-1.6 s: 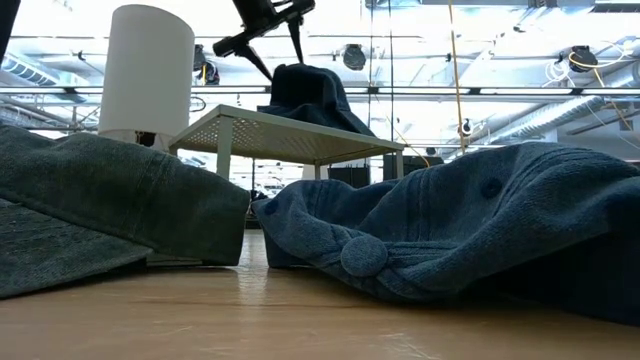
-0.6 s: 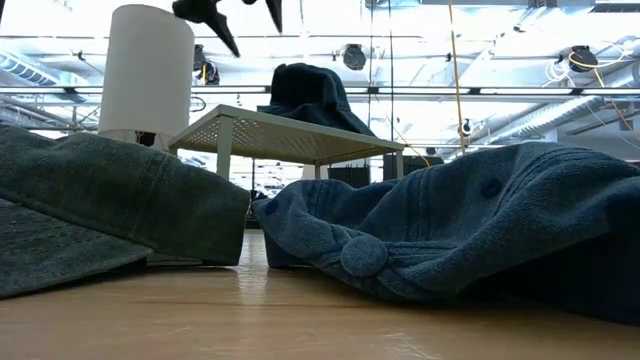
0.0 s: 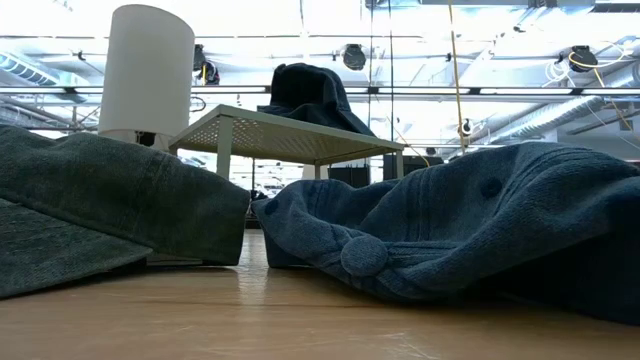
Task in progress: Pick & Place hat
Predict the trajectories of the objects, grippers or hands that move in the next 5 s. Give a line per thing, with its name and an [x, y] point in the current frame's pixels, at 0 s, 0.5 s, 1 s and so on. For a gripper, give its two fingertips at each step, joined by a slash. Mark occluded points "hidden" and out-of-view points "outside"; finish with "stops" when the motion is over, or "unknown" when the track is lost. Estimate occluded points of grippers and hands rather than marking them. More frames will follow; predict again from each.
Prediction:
blue denim cap: [470, 226] [470, 226] [470, 226] [470, 226] [470, 226] [469, 226] [468, 223] [480, 204] hidden hidden hidden
robot's right gripper: outside outside/[476, 14] [477, 68]/[493, 118] [522, 161]/[544, 203] [522, 175]/[546, 214] [508, 192]/[532, 237] [488, 192]/[505, 241] [496, 113]/[496, 115] outside outside outside

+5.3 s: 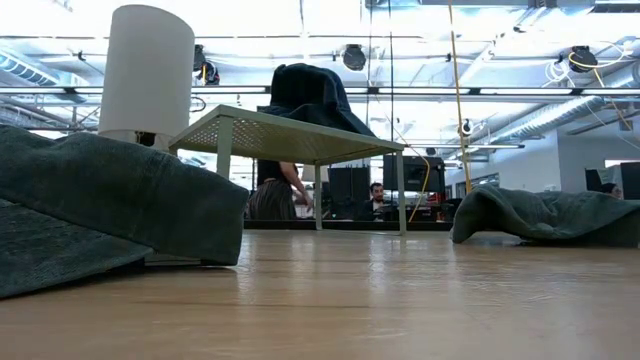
blue denim cap: hidden hidden hidden hidden hidden hidden hidden hidden [335, 8] [325, 23] [315, 41]
robot's right gripper: outside outside outside outside outside outside outside/[537, 3] outside outside outside outside

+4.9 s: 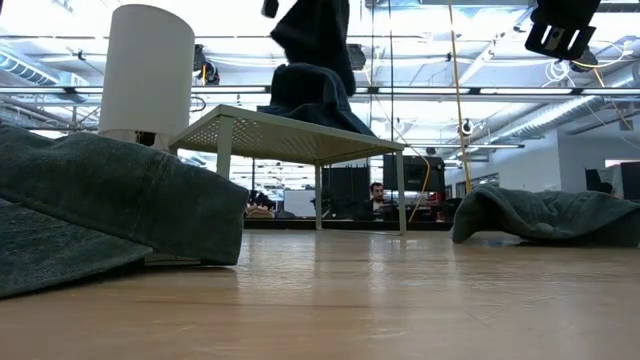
blue denim cap: [316, 38] [312, 52] [332, 80] [324, 83] [320, 87] stops
robot's left gripper: outside [316, 3]/[317, 1] [331, 36]/[332, 34] [305, 53]/[307, 51] [294, 72]/[296, 71] [298, 96]/[302, 94] [286, 79]/[304, 69] [280, 64]/[310, 39] outside outside outside
robot's right gripper: outside outside outside outside outside outside outside outside outside [501, 44]/[505, 89] [466, 105]/[476, 131]

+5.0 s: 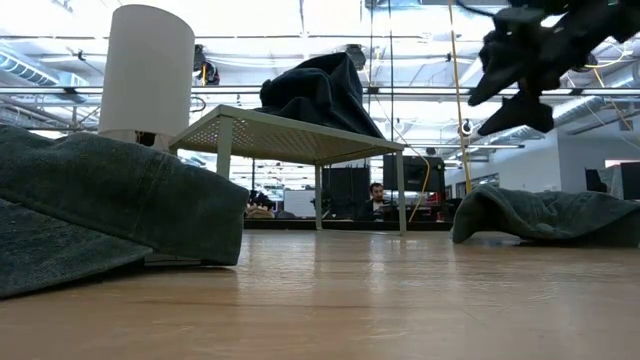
olive green cap: [551, 216] [551, 216] [551, 216] [551, 216] [552, 216] [554, 217] [557, 218] [566, 188] [574, 158] hidden hidden
robot's right gripper: [466, 105]/[476, 131] [447, 126]/[456, 142] [440, 151]/[447, 164] [469, 190]/[476, 205] [486, 202]/[492, 219] [482, 196]/[485, 217] [522, 205]/[523, 222] [537, 179]/[537, 180] [544, 94]/[544, 94] outside outside

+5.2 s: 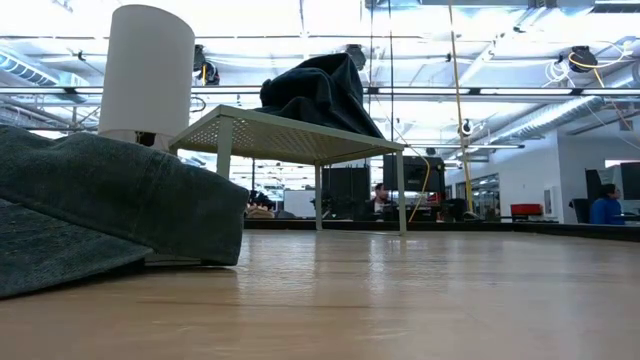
olive green cap: hidden hidden hidden hidden hidden hidden hidden hidden hidden [232, 10] [206, 42]

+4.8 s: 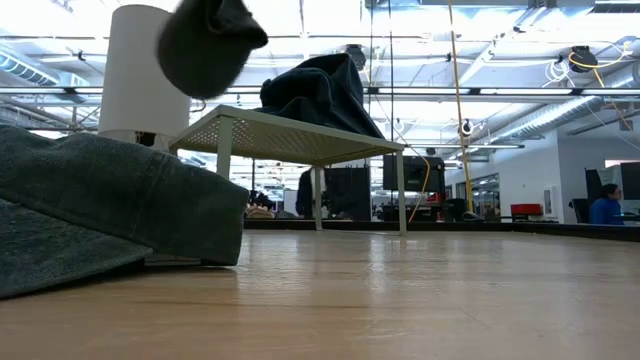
olive green cap: [209, 36] [202, 50] [205, 71] [216, 91] [226, 94] stops
robot's left gripper: outside outside [231, 25]/[231, 24] [257, 57]/[258, 57] [273, 68]/[274, 67] [279, 80]/[287, 76] [273, 82]/[295, 71] [261, 38]/[286, 16] outside outside outside

